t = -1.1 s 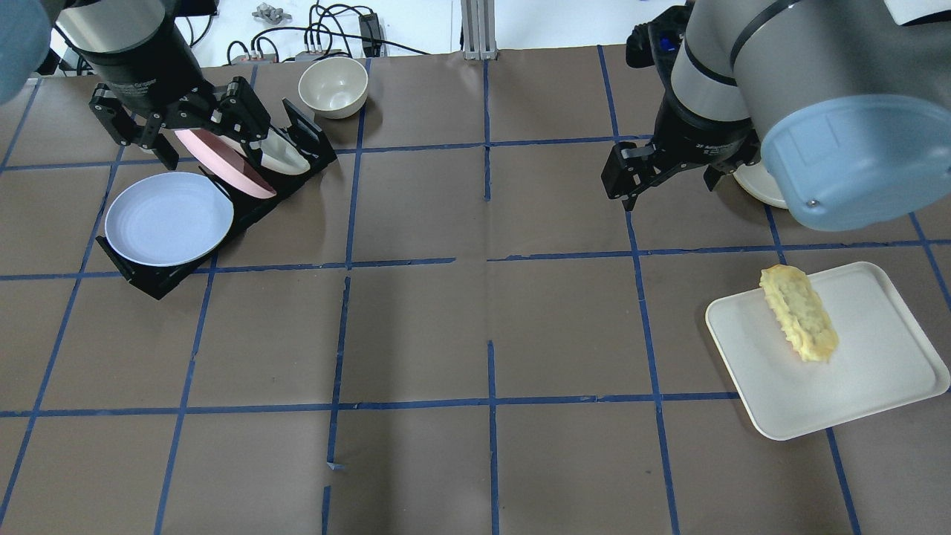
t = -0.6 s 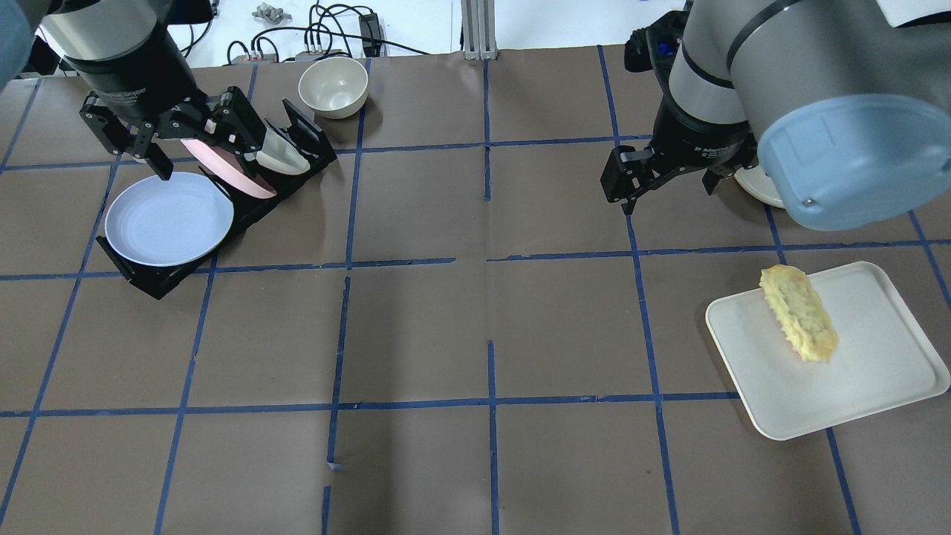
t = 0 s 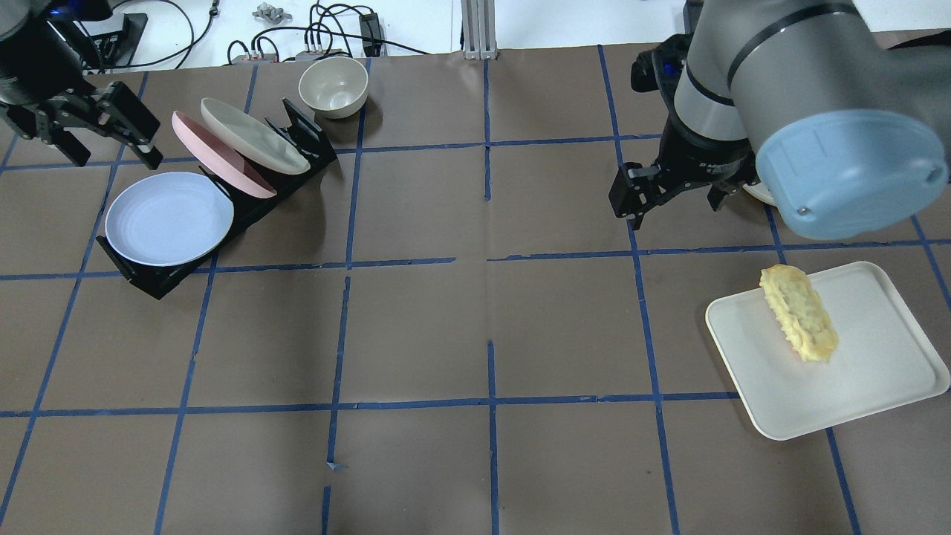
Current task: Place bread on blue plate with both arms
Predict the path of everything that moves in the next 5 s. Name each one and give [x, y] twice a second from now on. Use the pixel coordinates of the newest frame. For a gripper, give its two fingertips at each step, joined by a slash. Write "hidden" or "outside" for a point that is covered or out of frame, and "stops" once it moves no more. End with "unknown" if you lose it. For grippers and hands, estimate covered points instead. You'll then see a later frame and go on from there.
blue plate: [169, 218] [169, 218] [169, 218] [170, 218] [171, 218] [165, 216] [152, 214] [188, 225] [279, 227] [389, 224] [460, 226]
long yellow bread: [799, 312] [799, 312] [799, 312] [799, 312] [799, 312] [799, 312] [794, 301] [787, 276] [754, 261] [708, 250] [616, 229]
robot's left gripper: [89, 161]/[156, 164] [57, 169]/[104, 170] [86, 189]/[122, 187] [112, 212]/[142, 208] [129, 216]/[139, 214] [124, 208]/[126, 207] [107, 203]/[109, 202] [120, 214]/[123, 213] [238, 227]/[242, 227] [343, 220]/[347, 220] [412, 219]/[415, 218]
robot's right gripper: [636, 223]/[710, 206] [698, 258]/[764, 234] [757, 281]/[816, 262] [770, 288]/[824, 271] [762, 302]/[811, 286] [773, 309]/[799, 302] [770, 296]/[776, 295] [758, 269]/[765, 268] [756, 268]/[764, 266] [709, 255]/[717, 253] [599, 222]/[607, 221]

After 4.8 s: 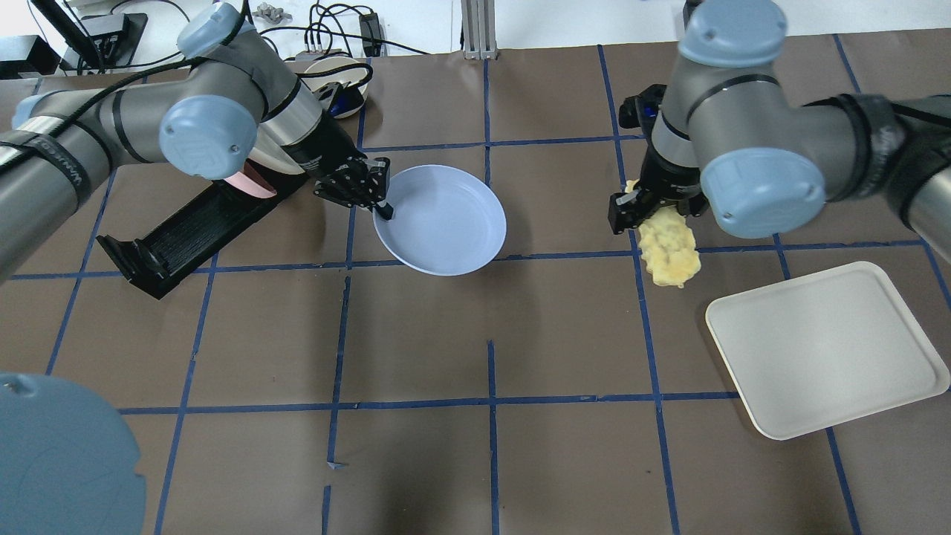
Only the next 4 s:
blue plate: [440, 220] [480, 234] [484, 243] stops
long yellow bread: [663, 236] [566, 223] [529, 225] [508, 233] stops
robot's left gripper: [386, 216]/[390, 215] [428, 230]/[433, 229] [414, 220]/[444, 211] [330, 198]/[381, 184] [258, 188]/[319, 182] [249, 166]/[313, 162] [221, 160]/[292, 159] [207, 180]/[282, 180] [203, 187]/[279, 186]
robot's right gripper: [645, 233]/[653, 231] [558, 220]/[565, 219] [521, 224]/[530, 223] [500, 230]/[521, 228] [488, 221]/[539, 218] [530, 195]/[586, 192] [628, 181]/[693, 175] [667, 202]/[739, 197] [666, 223]/[742, 216]

